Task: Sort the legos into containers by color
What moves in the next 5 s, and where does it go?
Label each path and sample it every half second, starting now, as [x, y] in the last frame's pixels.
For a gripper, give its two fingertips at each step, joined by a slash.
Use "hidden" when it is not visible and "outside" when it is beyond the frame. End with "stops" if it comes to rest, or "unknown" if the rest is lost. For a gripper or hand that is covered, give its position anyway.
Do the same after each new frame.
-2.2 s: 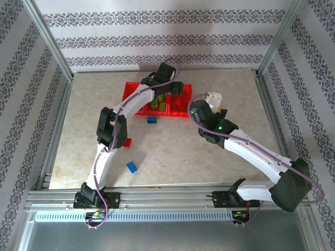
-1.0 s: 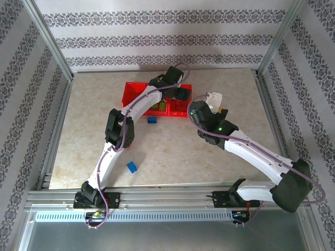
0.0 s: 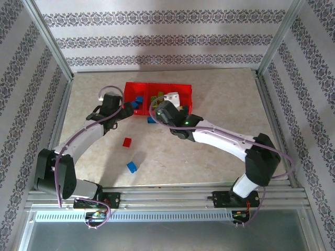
robot's left gripper: [112, 115]/[129, 108] [99, 133]/[112, 121] [89, 135]/[101, 121] [89, 137]/[101, 123] [89, 136]/[101, 123] [89, 136]/[101, 123] [90, 136]/[102, 123] [90, 134]/[102, 120] [91, 134]/[103, 121] [92, 132]/[104, 120] [95, 130]/[109, 119]
robot's right gripper: [161, 111]/[179, 109] [130, 128]/[145, 121] [123, 137]/[137, 129] [124, 141]/[136, 133] [128, 142]/[137, 136] [131, 142]/[135, 139] [142, 131]/[146, 129] [174, 108]/[178, 107] [181, 98]/[185, 98] [179, 96]/[187, 95] [180, 94]/[191, 93]

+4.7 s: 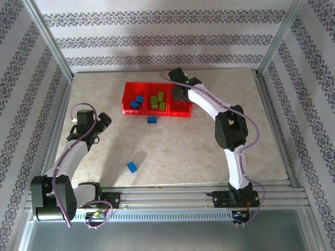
blue lego brick: [152, 120] [152, 120] hidden hidden hidden hidden hidden hidden hidden hidden [131, 99]
robot's left gripper: [93, 131]/[106, 119] [104, 126]/[119, 117] [130, 123]/[148, 120] [143, 118]/[159, 118] [145, 119]/[158, 119] [146, 119]/[156, 120] [142, 118]/[151, 118] [130, 106]/[139, 106] [126, 94]/[134, 93] [127, 93]/[136, 92] [127, 93]/[137, 91]
robot's right gripper: [180, 96]/[187, 95] [180, 95]/[194, 94] [183, 99]/[202, 100] [191, 100]/[210, 102] stops

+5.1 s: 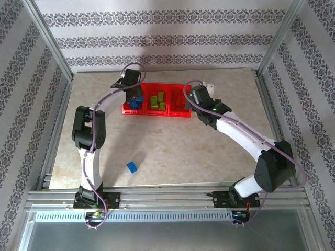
robot's left gripper: [127, 93]/[137, 91] [118, 93]/[133, 91] [114, 114]/[133, 110] [113, 144]/[132, 139] [115, 166]/[134, 161] [124, 169]/[140, 167] [124, 170]/[136, 169] [125, 169]/[131, 168] [125, 141]/[131, 140] [129, 100]/[134, 99] [131, 92]/[137, 91]
robot's right gripper: [192, 100]/[211, 103] [192, 100]/[212, 103] [193, 101]/[212, 104] [193, 102]/[213, 105] [193, 102]/[212, 106] [193, 103]/[212, 106] [193, 104]/[211, 108] [191, 106]/[210, 109] [192, 105]/[211, 109] [198, 106]/[217, 110] [207, 108]/[226, 114]

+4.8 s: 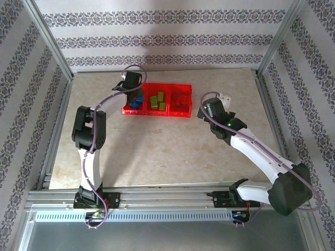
robot's left gripper: [131, 92]/[136, 91] [130, 93]/[137, 91] [124, 90]/[135, 87] [103, 97]/[122, 92] [86, 119]/[105, 112] [86, 128]/[105, 122] [90, 123]/[108, 119] [99, 120]/[116, 120] [100, 115]/[117, 115] stops
robot's right gripper: [206, 108]/[225, 114] [208, 108]/[227, 114] [209, 109]/[229, 115] [215, 109]/[234, 116] [218, 109]/[238, 116] [217, 109]/[237, 112] [223, 111]/[242, 115] [222, 109]/[241, 112] [220, 117]/[239, 118] [218, 118]/[237, 119] [217, 113]/[235, 113]

